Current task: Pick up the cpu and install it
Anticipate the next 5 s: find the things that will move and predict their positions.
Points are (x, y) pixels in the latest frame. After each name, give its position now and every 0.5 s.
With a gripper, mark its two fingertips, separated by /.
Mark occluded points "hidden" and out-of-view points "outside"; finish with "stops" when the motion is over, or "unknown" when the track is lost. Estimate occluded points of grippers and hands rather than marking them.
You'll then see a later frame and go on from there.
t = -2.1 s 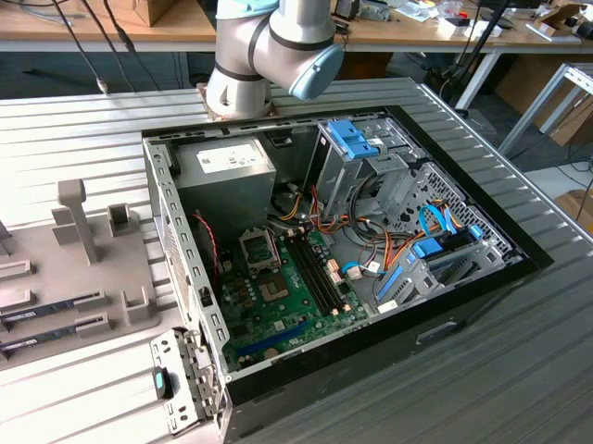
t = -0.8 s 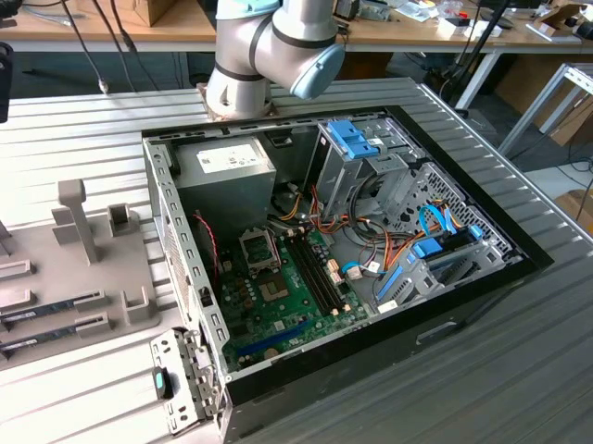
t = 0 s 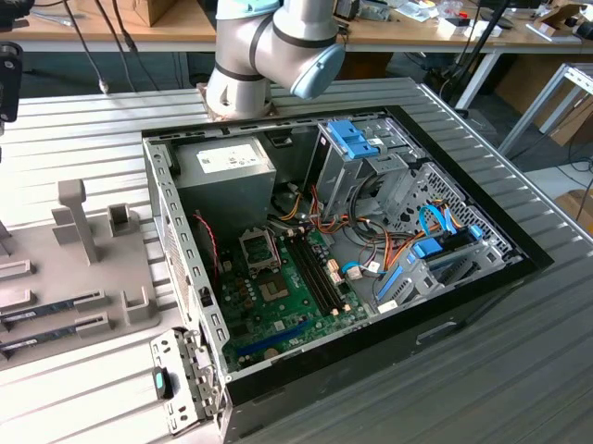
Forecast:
square silver CPU chip: hidden hidden hidden hidden (1, 154) (4, 154) (10, 153) (18, 152) (26, 151) (34, 151) (42, 151)
gripper: outside outside (6, 156)/outside (13, 156)/outside (19, 155)/outside (25, 154)/outside (33, 154)/outside (42, 153)/outside (50, 152)/(2, 156) (60, 151)/(13, 156) (66, 151)/(20, 155)

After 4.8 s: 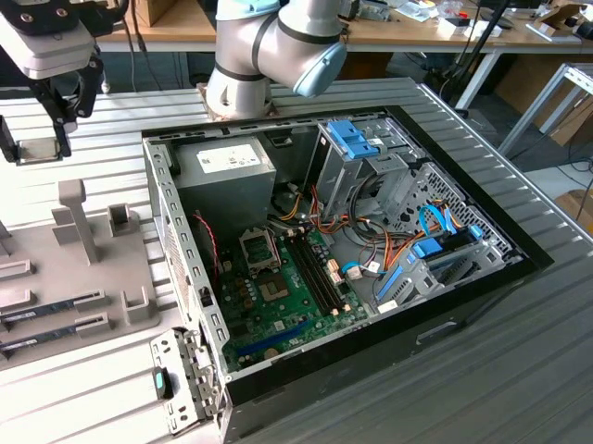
square silver CPU chip: (39, 151) (47, 150) (56, 150) (64, 149) (72, 149) (80, 148) (88, 147) (92, 147) (97, 146) (103, 146) (108, 146)
gripper: (63, 151)/(17, 155) (70, 150)/(24, 155) (78, 150)/(34, 154) (86, 149)/(41, 153) (94, 149)/(50, 153) (103, 148)/(60, 152) (109, 148)/(67, 152) (114, 148)/(72, 151) (118, 147)/(77, 151) (124, 147)/(83, 151) (129, 147)/(88, 150)

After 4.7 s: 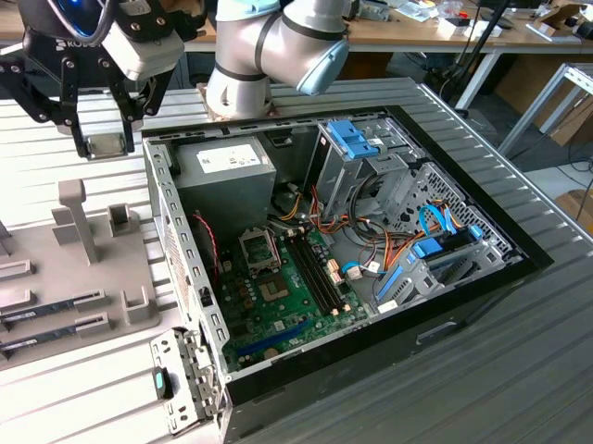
square silver CPU chip: (106, 146) (110, 146) (114, 145) (119, 145) (124, 144) (128, 144) (132, 143) (138, 143) (143, 143) (148, 143) (152, 143)
gripper: (126, 147)/(85, 151) (130, 146)/(90, 150) (134, 146)/(94, 150) (139, 146)/(100, 150) (143, 146)/(104, 149) (148, 145)/(109, 149) (153, 145)/(114, 149) (157, 145)/(119, 148) (163, 144)/(125, 148) (166, 144)/(129, 148) (170, 144)/(133, 147)

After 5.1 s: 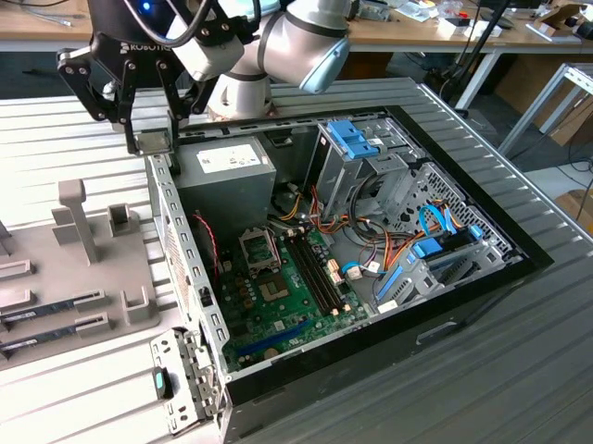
square silver CPU chip: (153, 142) (158, 142) (162, 142) (167, 142) (171, 142) (176, 141) (181, 141) (186, 141) (191, 141) (195, 140) (200, 140)
gripper: (171, 144)/(134, 147) (176, 144)/(139, 147) (181, 143)/(145, 147) (185, 143)/(149, 146) (189, 143)/(153, 146) (192, 143)/(157, 146) (196, 142)/(162, 146) (203, 142)/(168, 145) (207, 142)/(173, 145) (212, 142)/(178, 145) (216, 142)/(183, 145)

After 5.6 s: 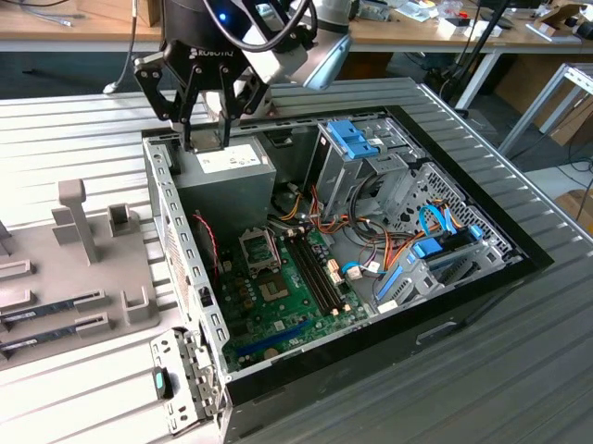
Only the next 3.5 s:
square silver CPU chip: (206, 140) (210, 140) (214, 140) (219, 141) (222, 142) (225, 143) (229, 145) (232, 146)
gripper: (222, 142)/(189, 145) (225, 142)/(193, 145) (229, 142)/(197, 145) (233, 142)/(202, 145) (236, 143)/(204, 146) (238, 145)/(206, 149) (242, 147)/(211, 150) (245, 147)/(215, 151)

